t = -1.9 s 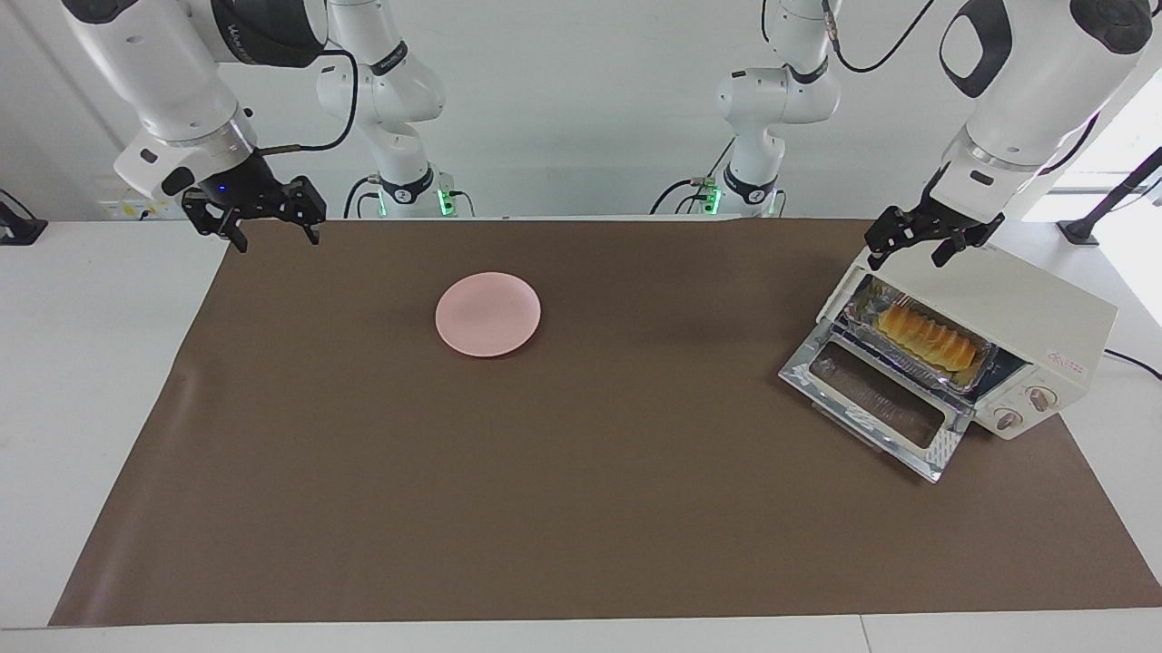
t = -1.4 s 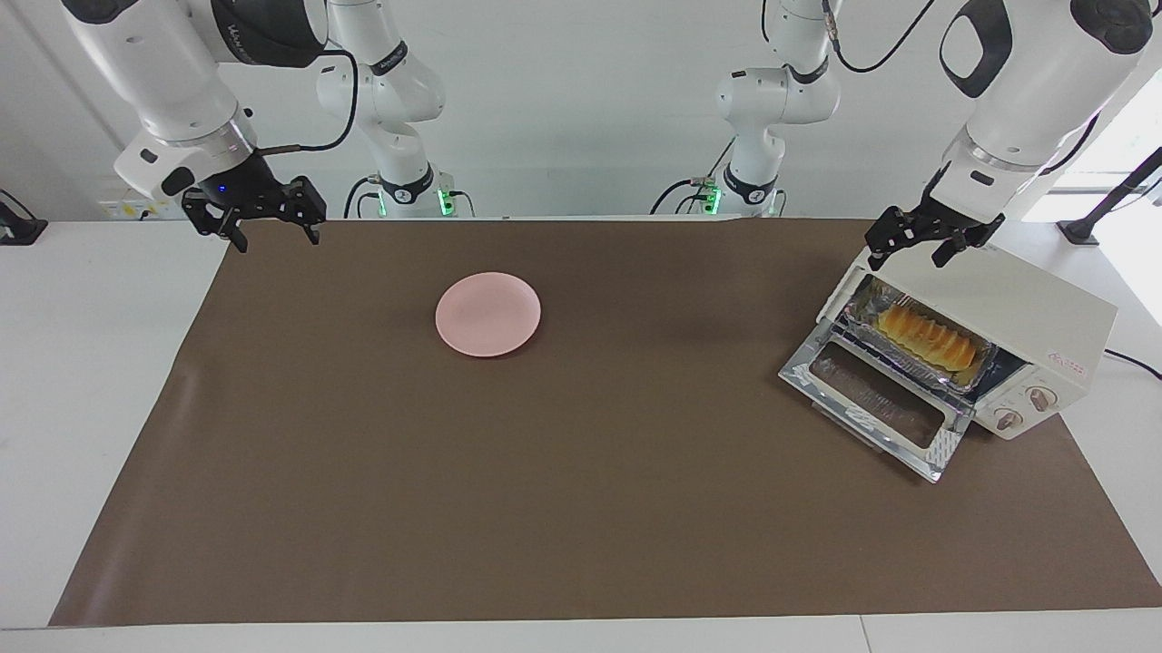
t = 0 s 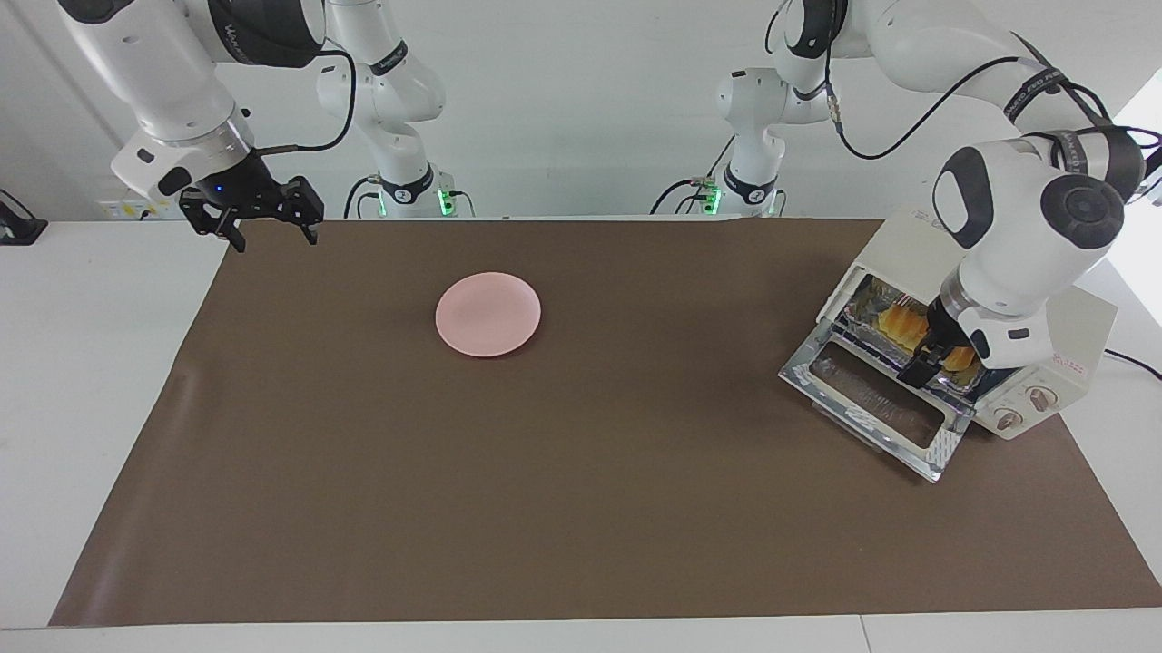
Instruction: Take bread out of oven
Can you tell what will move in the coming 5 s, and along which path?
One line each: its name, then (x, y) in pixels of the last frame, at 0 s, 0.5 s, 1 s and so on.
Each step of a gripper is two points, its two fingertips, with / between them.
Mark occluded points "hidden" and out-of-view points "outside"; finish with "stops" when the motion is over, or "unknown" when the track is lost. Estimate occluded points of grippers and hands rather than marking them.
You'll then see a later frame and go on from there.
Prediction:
golden ridged bread loaf: (928, 337) (928, 337) (928, 337) (928, 342) (920, 360) (806, 374) (698, 386) (661, 385) stops
aluminium foil tray: (921, 337) (921, 337) (921, 337) (919, 342) (910, 356) (800, 365) (696, 374) (658, 372) stops
robot's left gripper: (910, 378)/(936, 333) (884, 384)/(908, 342) (874, 376)/(897, 336) (873, 364)/(881, 352) (874, 364)/(874, 364) (733, 372)/(734, 372) (650, 359)/(650, 358) (621, 359)/(623, 359) (643, 362)/(684, 356) (825, 306)/(877, 288) (863, 280)/(911, 263)
robot's right gripper: (244, 246)/(311, 239) (243, 246)/(310, 239) (243, 246)/(310, 239) (243, 246)/(309, 239) (243, 246)/(309, 239) (243, 246)/(309, 239) (242, 246)/(309, 239) (243, 246)/(310, 240) (258, 247)/(324, 241) (387, 276)/(449, 277) (514, 325)/(569, 333)

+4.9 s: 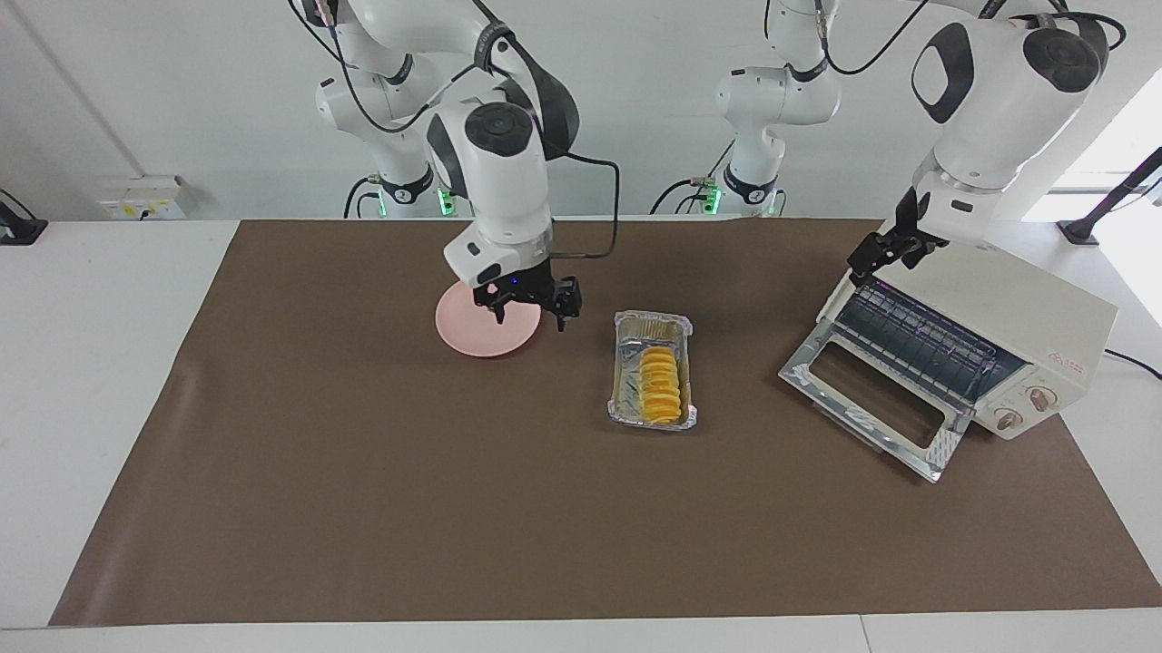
golden ridged bread loaf: (659, 385) (659, 385) (659, 385) (659, 385) (647, 393) (560, 420) (488, 449) (472, 455) stops
aluminium foil tray: (652, 372) (652, 372) (652, 372) (652, 372) (642, 382) (553, 405) (478, 434) (459, 441) stops
robot's left gripper: (861, 281)/(909, 264) (871, 288)/(920, 270) (877, 264)/(930, 255) stops
robot's right gripper: (503, 320)/(558, 327) (579, 368)/(628, 381) (595, 376)/(636, 386) (611, 384)/(616, 385) (607, 387)/(608, 387) (509, 410)/(510, 410) (430, 452)/(431, 452) (419, 456)/(423, 456) (395, 427)/(443, 426) (413, 425)/(467, 424) (433, 433)/(486, 433)

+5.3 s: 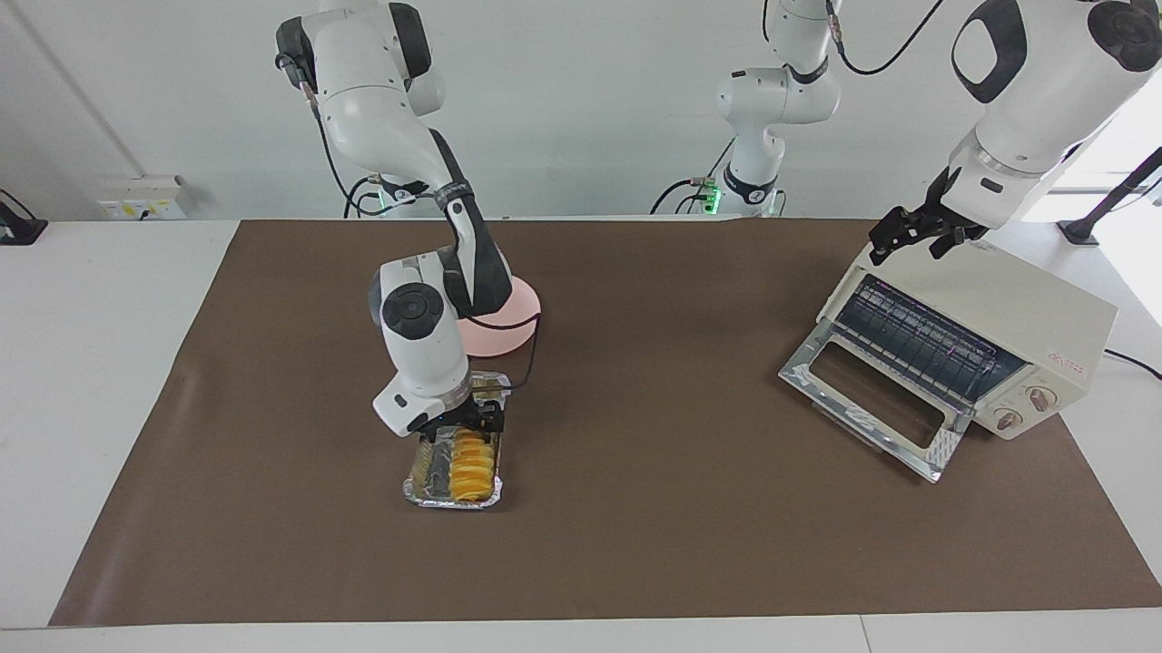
golden ridged bread loaf: (472, 455) (464, 459) (453, 461) (448, 444) (454, 389) (481, 334) (488, 325) stops
robot's right gripper: (435, 439)/(485, 439) (453, 444)/(469, 445) (449, 440)/(455, 440) (444, 424)/(450, 424) (451, 358)/(457, 358) (482, 309)/(487, 310) (488, 310)/(492, 310) (477, 308)/(502, 310) (449, 296)/(499, 300) (331, 262)/(393, 254) (284, 245)/(349, 237)

